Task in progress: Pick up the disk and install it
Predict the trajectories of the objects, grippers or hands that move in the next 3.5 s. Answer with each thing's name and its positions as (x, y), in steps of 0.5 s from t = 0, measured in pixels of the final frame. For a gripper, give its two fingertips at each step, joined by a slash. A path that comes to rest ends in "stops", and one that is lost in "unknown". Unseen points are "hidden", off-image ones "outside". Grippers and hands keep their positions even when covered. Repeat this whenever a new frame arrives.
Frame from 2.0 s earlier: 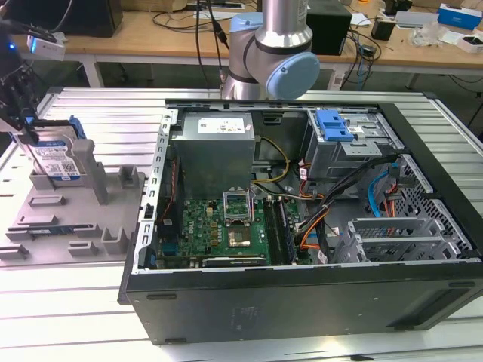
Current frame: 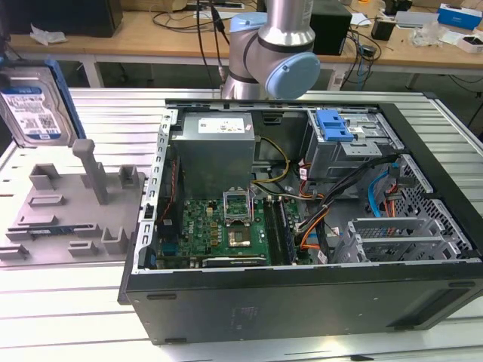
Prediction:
hard disk in blue caddy: (37, 105) (29, 84) (23, 66) (18, 52) (16, 48) (21, 48) (31, 50) (40, 53)
gripper: (8, 77)/outside outside outside outside outside outside outside (8, 16)/outside

